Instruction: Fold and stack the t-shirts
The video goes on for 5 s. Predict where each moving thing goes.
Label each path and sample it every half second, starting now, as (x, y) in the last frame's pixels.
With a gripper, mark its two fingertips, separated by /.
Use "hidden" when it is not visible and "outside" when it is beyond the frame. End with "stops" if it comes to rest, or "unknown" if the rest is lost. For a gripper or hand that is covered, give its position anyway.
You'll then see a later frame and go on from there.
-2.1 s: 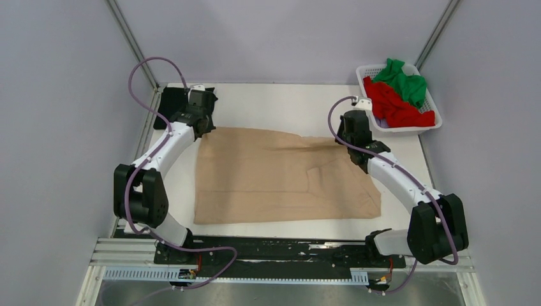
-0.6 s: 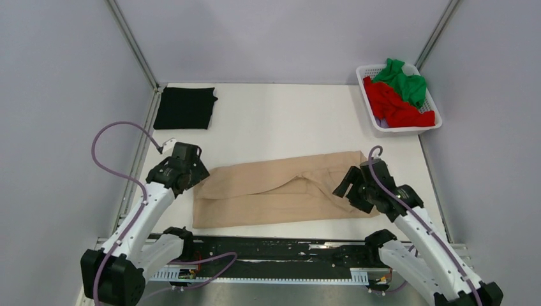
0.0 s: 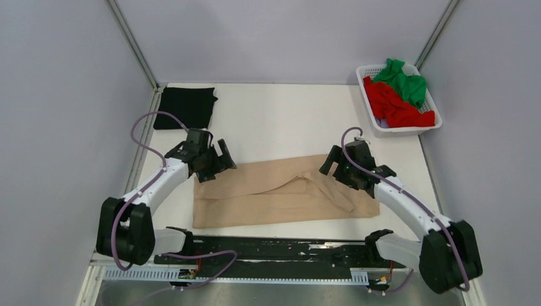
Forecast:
tan t-shirt: (286, 191) (286, 191) (286, 191) (286, 191) (286, 191) (284, 192) (284, 192) (284, 192) (274, 177) (280, 165) (282, 159)
robot's left gripper: (215, 176)/(235, 166) (205, 192)/(226, 183) (203, 193)/(224, 183) (200, 191)/(222, 181) (201, 190)/(222, 181) (201, 190)/(223, 180) (200, 191)/(221, 181) (216, 179)/(237, 171) (228, 197)/(248, 191) (270, 205)/(288, 207) (272, 212)/(292, 218)
robot's right gripper: (321, 170)/(342, 180) (309, 178)/(330, 185) (295, 204)/(313, 203) (318, 170)/(339, 178) (309, 182)/(327, 189) (293, 205)/(307, 206) (293, 205)/(312, 201) (311, 197)/(331, 210) (315, 158)/(330, 174) (292, 102)/(306, 113) (294, 96)/(309, 104)

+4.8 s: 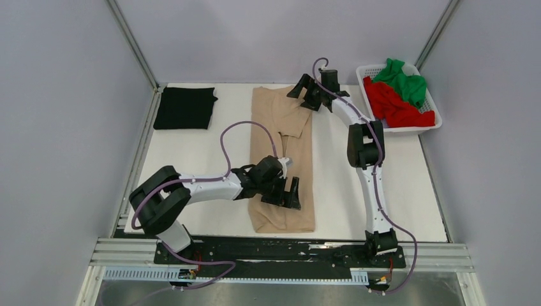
tan t-shirt: (282, 159) (281, 160) (281, 160) (281, 160) (281, 160) (278, 163) (276, 161) (276, 152) (276, 144) stops
robot's left gripper: (281, 205)/(300, 209) (255, 211)/(275, 218) (244, 224)/(257, 229) (250, 221)/(261, 225) (250, 221)/(252, 221) (244, 227)/(244, 227) (244, 228)/(244, 228) (250, 188)/(250, 188) (249, 157)/(249, 157) (252, 144)/(252, 144) (237, 130)/(258, 126)
robot's right gripper: (291, 95)/(305, 105) (304, 102)/(322, 109) (296, 180)/(318, 186) (300, 205)/(319, 212) (297, 228)/(311, 231) (305, 233)/(306, 233) (299, 233)/(300, 233) (296, 194)/(296, 194) (302, 160)/(302, 160) (303, 150)/(303, 150) (300, 129)/(316, 140)

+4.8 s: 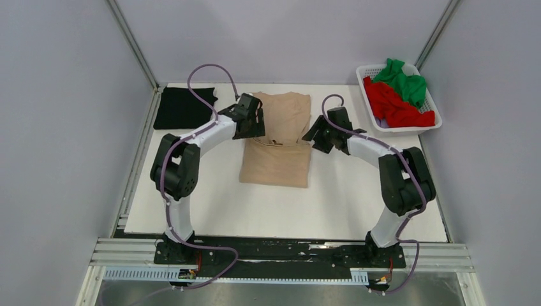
robot's left gripper: (242, 136)/(261, 134) (232, 143)/(254, 138) (228, 170)/(249, 164) (230, 175)/(249, 170) (230, 171)/(246, 166) (234, 166)/(247, 162) (240, 162)/(245, 160) (243, 174)/(246, 173) (241, 194)/(247, 192) (242, 187)/(249, 185) (242, 184)/(248, 181)
robot's right gripper: (303, 138)/(313, 145) (293, 147)/(310, 155) (260, 148)/(276, 152) (254, 134)/(269, 139) (254, 132)/(268, 136) (241, 126)/(252, 132) (246, 130)/(257, 136) (270, 124)/(284, 125) (301, 175)/(319, 180) (301, 181)/(320, 187) (298, 180)/(315, 186)

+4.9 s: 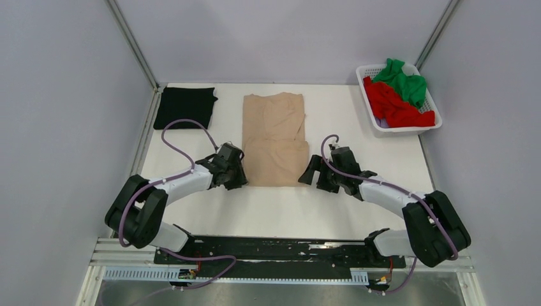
tan t-shirt: (275, 140) (274, 146) (274, 151) (273, 155) (271, 152) (270, 149) (269, 146) (268, 143) (268, 143) (268, 144) (272, 158)
robot's left gripper: (240, 185)/(247, 183) (249, 178)/(249, 178) (244, 192)/(244, 192) (235, 179)/(235, 179) (234, 149)/(234, 149) (237, 132)/(237, 132) (242, 125)/(242, 125) (227, 120)/(244, 108) (243, 120)/(260, 111) (245, 122)/(261, 112) (238, 145)/(255, 135)
robot's right gripper: (299, 180)/(317, 186) (296, 178)/(303, 180) (300, 190)/(301, 190) (299, 181)/(300, 181) (301, 154)/(301, 155) (301, 137)/(302, 138) (301, 129)/(302, 129) (303, 112)/(315, 122) (283, 114)/(295, 124) (286, 110)/(295, 123) (290, 127)/(302, 138)

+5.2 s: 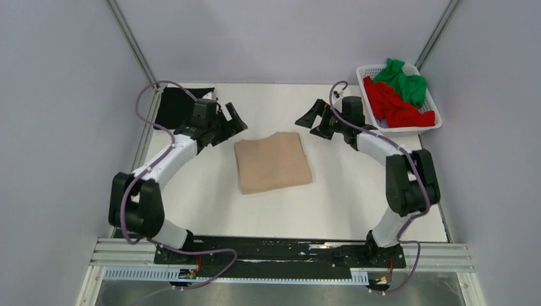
tan t-shirt: (273, 162) (273, 162) (273, 162) (274, 161) (257, 141) (233, 122) (207, 103) (199, 91) (195, 93) (189, 100) (186, 104)
robot's left gripper: (228, 137)/(247, 127) (219, 169)/(239, 159) (230, 176)/(248, 167) (244, 170)/(255, 166) (239, 151)/(239, 151) (215, 113)/(215, 113) (191, 90)/(191, 90) (191, 75)/(191, 75) (180, 76)/(180, 76) (163, 86)/(173, 90) (158, 87)/(179, 89)
robot's right gripper: (297, 122)/(310, 130) (328, 143)/(345, 152) (325, 153)/(340, 160) (324, 158)/(341, 164) (325, 160)/(343, 165) (329, 158)/(347, 163) (332, 157)/(351, 164) (333, 157)/(352, 164) (333, 157)/(352, 165) stops

